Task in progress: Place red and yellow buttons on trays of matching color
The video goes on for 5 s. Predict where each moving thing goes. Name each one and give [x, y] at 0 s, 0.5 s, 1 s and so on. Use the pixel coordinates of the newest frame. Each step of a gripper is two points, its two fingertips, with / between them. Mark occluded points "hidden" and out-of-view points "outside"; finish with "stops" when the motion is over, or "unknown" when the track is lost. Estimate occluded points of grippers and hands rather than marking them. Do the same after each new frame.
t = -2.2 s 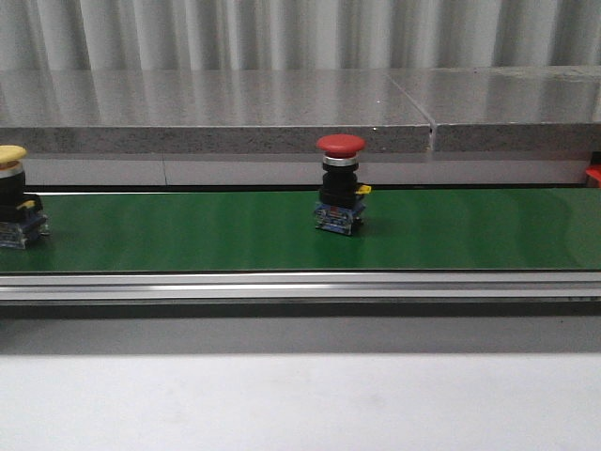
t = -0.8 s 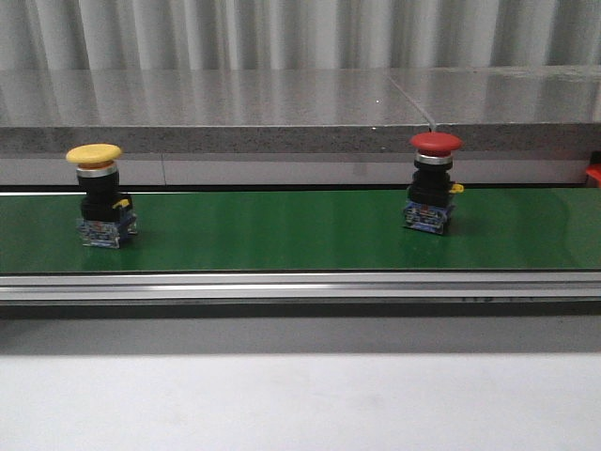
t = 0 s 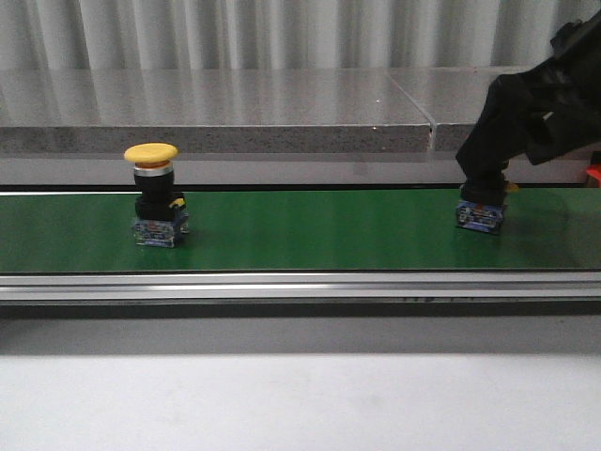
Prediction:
red mushroom button with yellow tab: [485, 183] [507, 172] hidden hidden hidden hidden hidden hidden hidden hidden hidden
yellow mushroom button with yellow tab: [157, 195] [189, 195] [221, 195] [255, 194] [287, 194] [321, 193] [355, 193] [385, 193] [417, 193] [452, 192] [485, 192]
robot's right gripper: [485, 168]/[536, 161] [498, 163]/[527, 158] outside outside outside outside outside outside outside outside [569, 147]/outside

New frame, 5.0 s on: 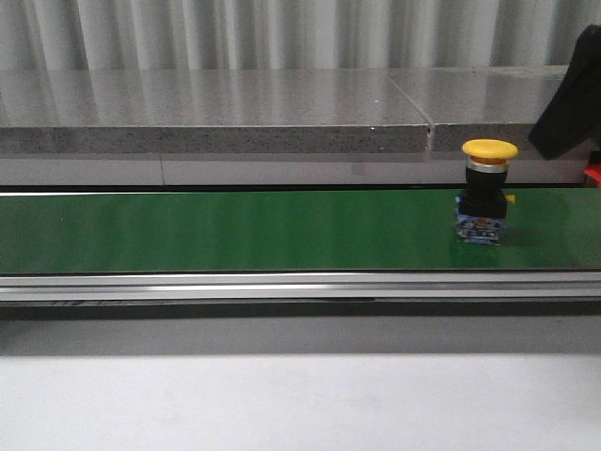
yellow mushroom button with yellow tab: [485, 192] [517, 192] [533, 193] hidden hidden hidden hidden hidden hidden hidden hidden
robot's right gripper: [569, 147]/outside [509, 185]/[556, 175] [520, 180]/[549, 176] outside stops

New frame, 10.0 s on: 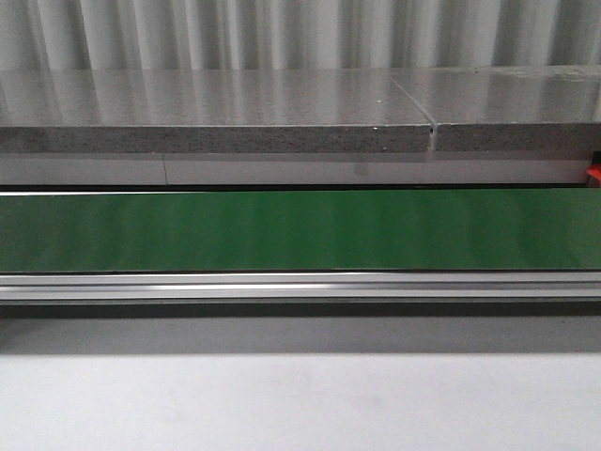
red mushroom button: hidden hidden hidden hidden [2, 192] [7, 185] [28, 183] [55, 182] [84, 181] [113, 181] [137, 181]

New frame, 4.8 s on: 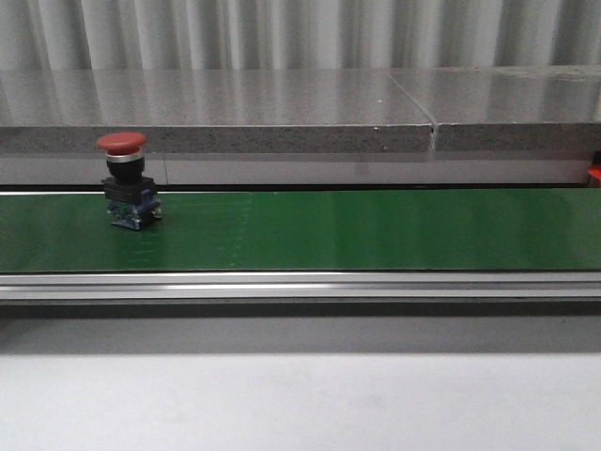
red mushroom button: [129, 181] [151, 181] [177, 181] [206, 180] [230, 180] [258, 180] [285, 180] [311, 180] [337, 180] [363, 179] [388, 179]
yellow mushroom button: hidden hidden hidden hidden [0, 188] [12, 185] [34, 184] [59, 184] [85, 183] [110, 183] [135, 182]
robot's right gripper: outside outside outside outside outside outside outside outside outside outside [441, 160]/[502, 146]

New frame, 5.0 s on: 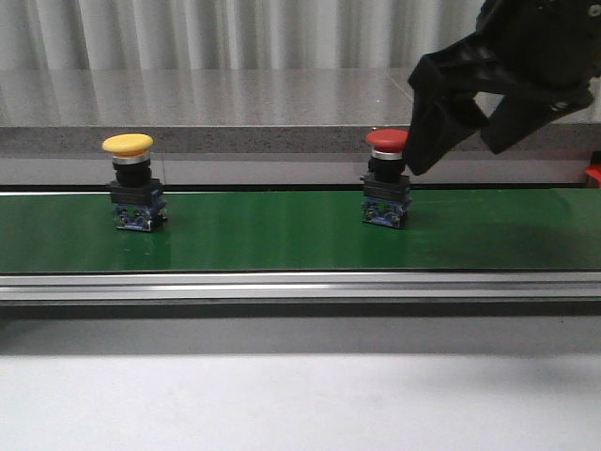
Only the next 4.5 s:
red mushroom button: [388, 179] [415, 178] hidden hidden hidden hidden hidden hidden hidden hidden
yellow mushroom button: [135, 182] [161, 182] [190, 182] [217, 181] [243, 181] [273, 181] [301, 181] [330, 180] [355, 180] [388, 180]
robot's right gripper: [441, 160]/[502, 146] [399, 164]/[454, 151] [435, 164]/[467, 158] outside outside outside outside outside outside outside

